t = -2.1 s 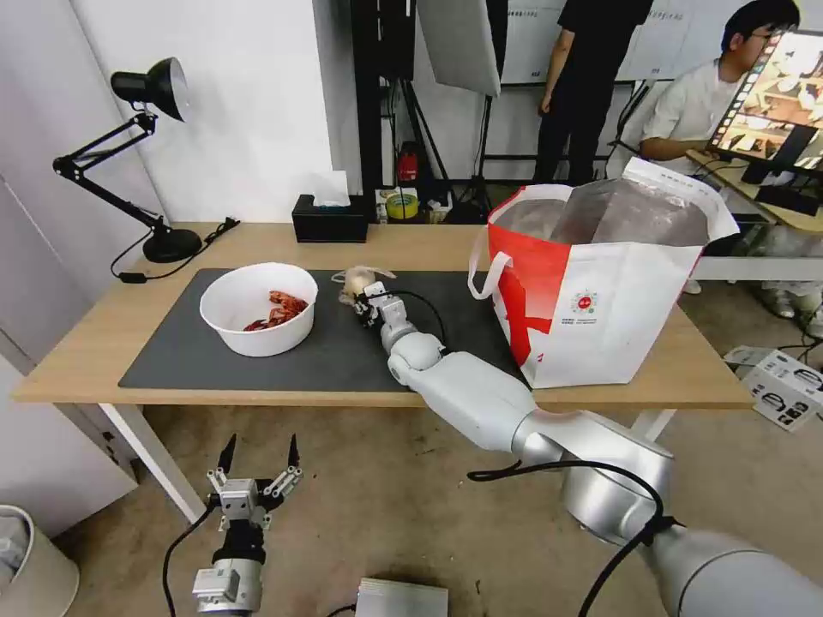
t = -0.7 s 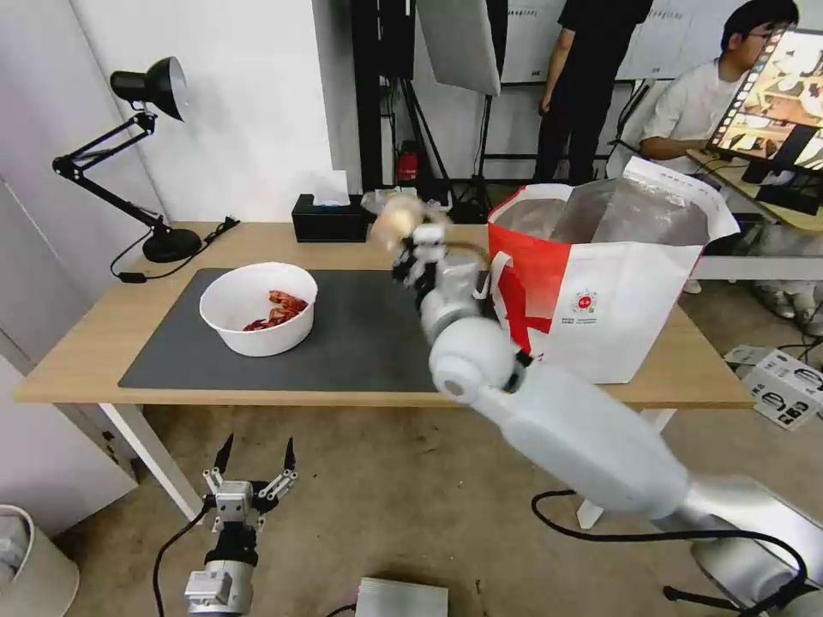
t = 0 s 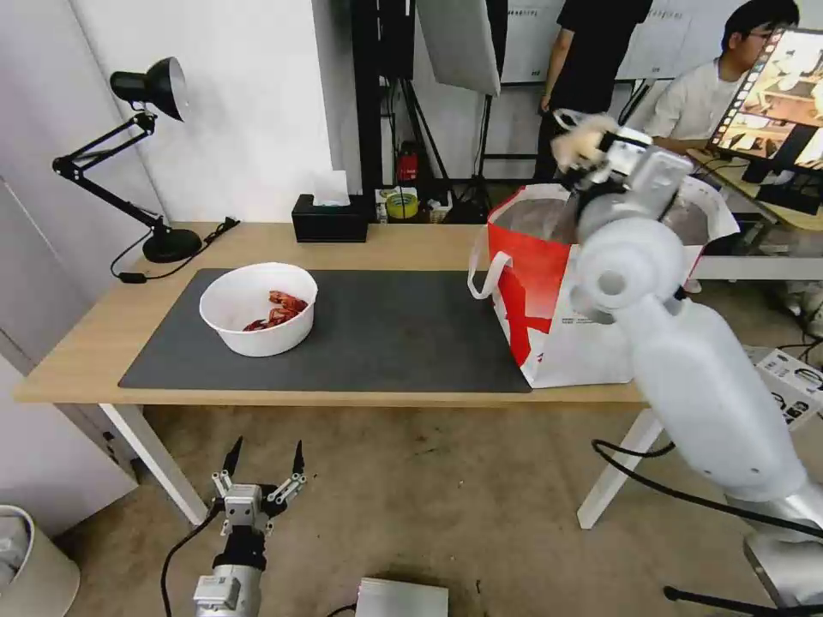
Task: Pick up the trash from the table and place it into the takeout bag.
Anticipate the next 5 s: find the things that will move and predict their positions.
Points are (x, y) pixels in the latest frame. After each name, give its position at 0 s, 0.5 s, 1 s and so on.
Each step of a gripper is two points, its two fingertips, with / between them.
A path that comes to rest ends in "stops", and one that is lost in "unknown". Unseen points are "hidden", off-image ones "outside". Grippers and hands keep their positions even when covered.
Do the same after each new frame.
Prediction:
crumpled beige trash with plastic wrap: (583, 140) (612, 188) hidden hidden hidden hidden hidden hidden hidden hidden hidden
robot's left gripper: (239, 441)/(300, 443) (244, 443)/(306, 446) (247, 443)/(309, 446) (248, 442)/(309, 445) (249, 441)/(310, 443) (251, 439)/(312, 442) (253, 440)/(313, 442) (251, 442)/(312, 444) (248, 438)/(309, 440) (205, 380)/(273, 376) (192, 325)/(244, 308)
robot's right gripper: (588, 159)/(586, 158) (617, 201)/(615, 200) (634, 218)/(601, 204) (609, 145)/(550, 121) (553, 199)/(486, 224) (617, 301)/(542, 315) (611, 391)/(541, 396) (592, 426)/(529, 429) (589, 424)/(526, 426) (587, 418)/(524, 421) (582, 414)/(519, 418)

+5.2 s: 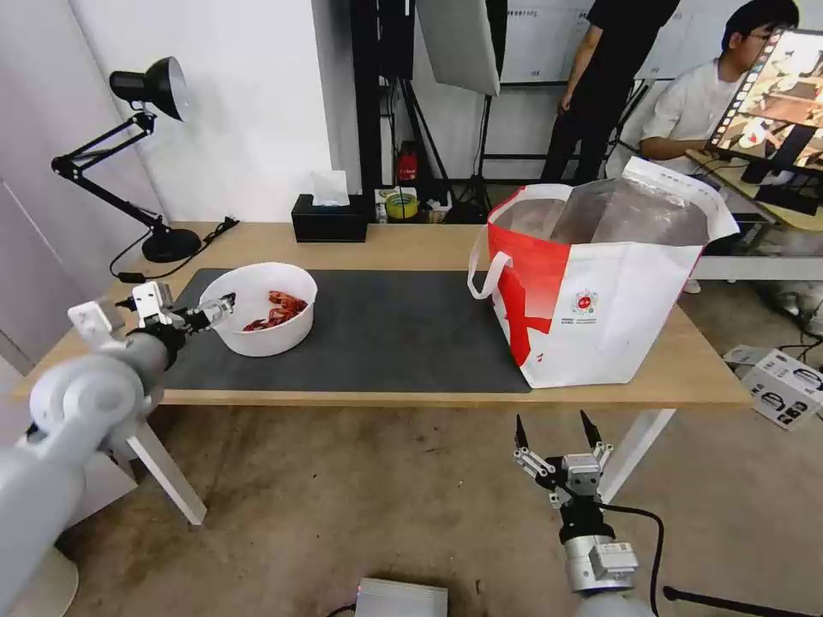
white bowl with red food scraps: (259, 308) (258, 309) (257, 309) (256, 310) (267, 285) (293, 247) (385, 161) (508, 126) (581, 143) (596, 163) (600, 180)
robot's left gripper: (183, 310)/(234, 293) (177, 314)/(227, 301) (193, 318)/(229, 310) (205, 316)/(216, 313) (211, 308)/(211, 308) (227, 224)/(228, 224) (310, 138)/(310, 138) (439, 86)/(439, 85) (510, 111)/(510, 111) (541, 137)/(542, 137) (519, 166)/(519, 166)
robot's right gripper: (582, 414)/(520, 418) (587, 412)/(524, 415) (586, 412)/(524, 415) (585, 413)/(524, 416) (586, 413)/(525, 416) (587, 413)/(525, 416) (593, 415)/(530, 416) (597, 416)/(533, 416) (602, 413)/(538, 411) stops

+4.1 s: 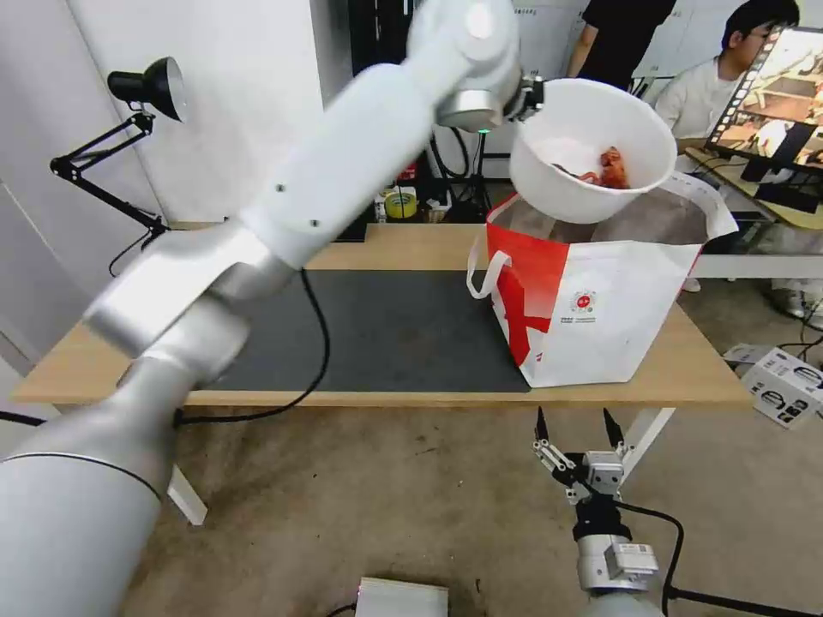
white bowl with red food scraps: (593, 149) (597, 166) (601, 184) (603, 194) hidden hidden hidden hidden hidden hidden hidden
robot's left gripper: (520, 114)/(520, 114) (538, 145)/(538, 145) (524, 165)/(525, 165) (543, 167)/(543, 167) (540, 170)/(570, 169) (491, 102)/(558, 98) (349, 128)/(414, 143) (285, 218)/(348, 241) (222, 290)/(289, 313) (205, 393)/(271, 406) (206, 428)/(271, 436)

